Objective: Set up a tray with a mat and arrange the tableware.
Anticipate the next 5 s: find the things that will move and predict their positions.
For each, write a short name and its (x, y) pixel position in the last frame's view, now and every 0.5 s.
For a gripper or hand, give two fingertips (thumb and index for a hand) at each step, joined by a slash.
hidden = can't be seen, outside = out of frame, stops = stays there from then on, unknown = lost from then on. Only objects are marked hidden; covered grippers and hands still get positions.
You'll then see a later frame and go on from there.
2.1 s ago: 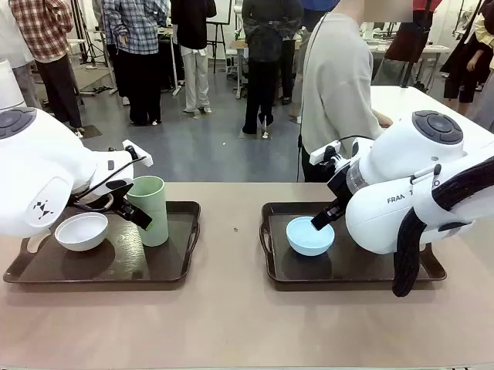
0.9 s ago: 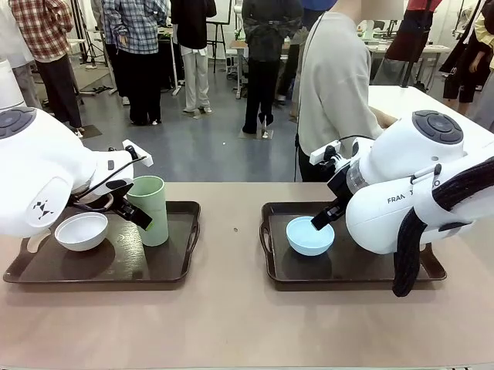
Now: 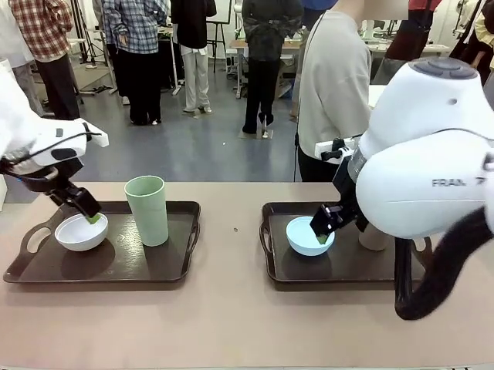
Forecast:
beige cloth mat: hidden hidden hidden (421, 112) (408, 114) (398, 119) (388, 123) (324, 125) (262, 126) (205, 127) (169, 136)
hand on the left: outside outside outside (428, 108)/(424, 115) (415, 111)/(411, 117) (397, 115)/(392, 120) (377, 119)/(370, 123) (307, 119)/(301, 124) (246, 114)/(238, 119) (195, 112)/(188, 115) (160, 121)/(155, 121)
hand on the right: outside outside outside (411, 100)/(420, 104) (404, 102)/(414, 106) (394, 106)/(403, 110) (384, 111)/(391, 114) (335, 114)/(340, 119) (282, 118)/(284, 125) (227, 124)/(225, 131) (190, 135)/(188, 143)
robot's left gripper: (91, 221)/(62, 204) (65, 226)/(35, 211) (72, 215)/(41, 205) (61, 185)/(43, 199) (3, 163)/outside outside outside outside stops
robot's right gripper: (359, 231)/(321, 242) (389, 263)/(338, 271) (395, 244)/(346, 245) (476, 198)/(441, 171) outside outside outside outside stops

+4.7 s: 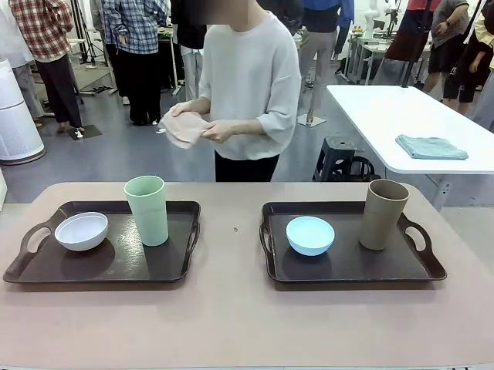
beige cloth mat: (184, 129) (160, 142) (140, 153) (128, 162) (122, 162) (117, 161) (124, 157) (131, 154) (137, 150) (113, 144) (137, 144)
hand on the left: (176, 113)/(171, 114) (150, 126)/(144, 126) (126, 139)/(118, 141) (108, 150)/(99, 155) (98, 150)/(89, 155) (90, 147)/(81, 153) (98, 145)/(89, 151) (106, 143)/(98, 150) (113, 140)/(106, 148) (102, 116)/(96, 118) (120, 116)/(125, 111)
hand on the right: (205, 127)/(201, 134) (180, 141)/(179, 148) (165, 151)/(168, 158) (154, 154)/(161, 160) (150, 151)/(157, 157) (147, 146)/(154, 153) (153, 142)/(159, 149) (159, 138)/(164, 144) (165, 133)/(169, 140) (156, 136)/(152, 147) (147, 117)/(144, 125)
robot's left gripper: outside outside outside outside outside outside outside outside (7, 169)/outside (25, 168)/outside (27, 168)/outside
robot's right gripper: outside outside outside outside outside outside outside (456, 197)/(434, 178) (360, 175)/(336, 175) (337, 178)/(320, 183) (331, 173)/(317, 183)

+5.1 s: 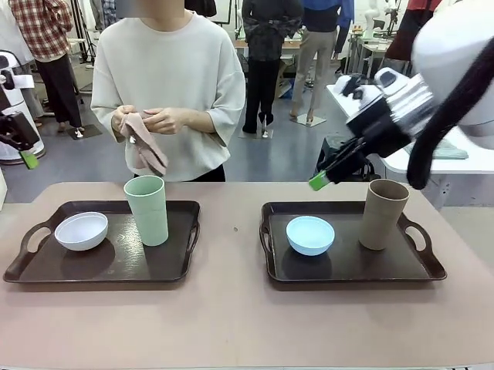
hand on the left: (125, 116)/(132, 111) (133, 121)/(141, 116) (134, 122)/(143, 118) (122, 123)/(123, 121) (109, 124)/(104, 125) (91, 119)/(81, 121) (80, 104)/(71, 105) (99, 98)/(98, 98) (124, 96)/(128, 97) (124, 100)/(130, 101) (125, 104)/(131, 104)
hand on the right: (145, 112)/(144, 120) (144, 114)/(147, 123) (153, 118)/(152, 126) (164, 119)/(165, 127) (176, 120)/(177, 127) (195, 123)/(197, 130) (209, 133)/(212, 142) (189, 136)/(190, 146) (163, 123)/(162, 131) (158, 119)/(160, 125) (153, 115)/(158, 120)
robot's left gripper: (31, 168)/outside (58, 174)/(21, 173) (78, 194)/(44, 192) (83, 199)/(48, 197) (82, 200)/(48, 198) (75, 211)/(41, 209) (64, 215)/(30, 212) (64, 223)/(30, 223) (72, 227)/(39, 227) stops
robot's right gripper: (322, 171)/(311, 186) (246, 183)/(241, 203) (204, 194)/(202, 213) (192, 195)/(186, 211) (190, 193)/(186, 210) (176, 191)/(171, 210) (175, 195)/(168, 214) (167, 207)/(162, 226) (166, 207)/(160, 225) (157, 215)/(150, 232) (153, 214)/(147, 231)

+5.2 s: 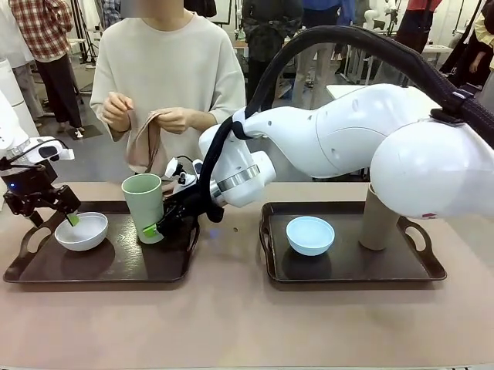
white bowl: (81, 231) (81, 231) (80, 230) (75, 227) (74, 215) (63, 183) (53, 159) stops
green cup: (144, 207) (144, 207) (143, 206) (143, 206) (143, 189) (134, 135) (125, 123) stops
beige cloth mat: (147, 150) (151, 151) (146, 152) (143, 146) (139, 140) (135, 115) (135, 119) (130, 165) (108, 214) (109, 237) (110, 254)
hand on the left: (125, 106)/(132, 106) (144, 116)/(150, 113) (135, 117)/(139, 115) (111, 113)/(107, 118) (90, 98)/(85, 103) (63, 62)/(58, 69) (48, 45)/(44, 53) (27, 115)/(23, 123) (4, 205)/(1, 214) (25, 213)/(21, 223) (66, 199)/(56, 207)
hand on the right: (151, 113)/(157, 118) (150, 115)/(152, 121) (151, 115)/(150, 121) (171, 116)/(168, 123) (186, 112)/(184, 118) outside outside outside (189, 216)/(193, 223) (190, 220)/(198, 227) (195, 198)/(206, 206)
robot's left gripper: (73, 225)/(41, 225) (70, 227)/(44, 229) (65, 230)/(48, 231) (59, 230)/(54, 231) (56, 219)/(55, 219) (43, 182)/(42, 182) (33, 158)/(31, 158) stops
robot's right gripper: (153, 214)/(146, 231) (150, 218)/(145, 231) (147, 222)/(145, 228) (145, 225)/(144, 226) (150, 204)/(144, 217) (145, 150)/(136, 164) (137, 146)/(128, 162) stops

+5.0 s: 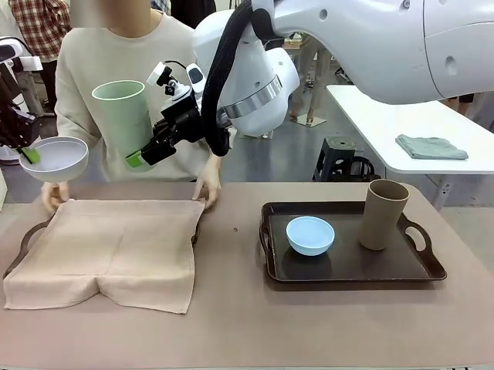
white bowl: (53, 160) (53, 160) (53, 160) (61, 179) (66, 191) (71, 200) (76, 208) (80, 213) (85, 217) (87, 220) (87, 222)
green cup: (127, 124) (127, 124) (127, 124) (136, 150) (140, 167) (143, 181) (145, 193) (144, 200) (144, 206) stops
hand on the left: (66, 199)/(56, 207) (92, 192)/(83, 198) (142, 183)/(137, 190) outside outside outside (133, 171)/(130, 181) outside outside outside outside
hand on the right: (195, 198)/(206, 206) (208, 192)/(215, 199) (225, 182)/(232, 189) (234, 181)/(239, 188) outside outside outside outside (274, 156)/(275, 162) outside outside
robot's left gripper: (34, 160)/(33, 160) (34, 160)/(33, 160) (34, 160)/(33, 160) (42, 181)/(40, 181) (55, 204)/(53, 204) (55, 203)/(53, 203) (59, 212)/(57, 212) (63, 219)/(62, 219) (68, 220)/(67, 220) (70, 224)/(69, 224) (74, 223)/(63, 224)
robot's right gripper: (140, 146)/(131, 161) (140, 146)/(131, 161) (140, 146)/(131, 161) (146, 166)/(140, 184) (150, 198)/(144, 213) (150, 201)/(143, 215) (150, 210)/(144, 224) (148, 218)/(143, 233) (150, 221)/(145, 236) (150, 221)/(145, 236) (155, 218)/(149, 236)

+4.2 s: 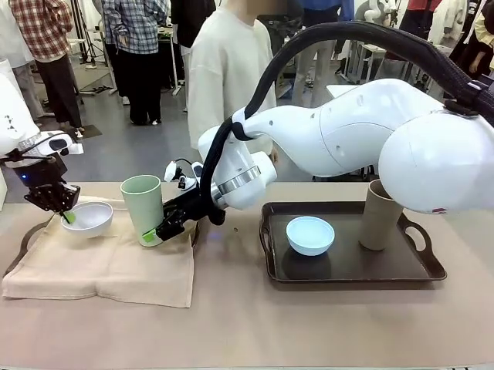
light blue cloth mat: hidden hidden hidden (431, 148) (431, 148) (432, 146) (427, 141) (420, 136) (411, 135) (379, 137) (340, 142)
hand on the left: outside outside outside (401, 151)/(398, 158) (433, 152)/(428, 160) (440, 151)/(433, 156) (433, 144)/(425, 149) (422, 130)/(416, 135) (404, 128)/(398, 133) outside (309, 131)/(304, 136)
hand on the right: (274, 156)/(275, 162) outside outside outside (396, 126)/(402, 131) (410, 126)/(418, 129) (413, 123)/(422, 126) (412, 116)/(420, 118) (407, 117)/(415, 118) (383, 118)/(389, 120) (350, 122)/(359, 125)
robot's left gripper: (69, 221)/(68, 221) (71, 226)/(70, 226) (74, 220)/(56, 221) (67, 210)/(44, 212) (63, 196)/(40, 192) (77, 181)/(51, 175) (78, 177)/(51, 172) (79, 177)/(52, 171) (79, 177)/(52, 171) (82, 176)/(55, 171) (82, 183)/(53, 186)
robot's right gripper: (150, 221)/(145, 236) (152, 220)/(146, 237) (162, 218)/(155, 235) (193, 217)/(181, 231) (239, 210)/(212, 215) (267, 207)/(228, 206) (274, 200)/(228, 199) (273, 202)/(230, 202) (273, 202)/(229, 202) (286, 195)/(243, 193) (407, 181)/(363, 170)

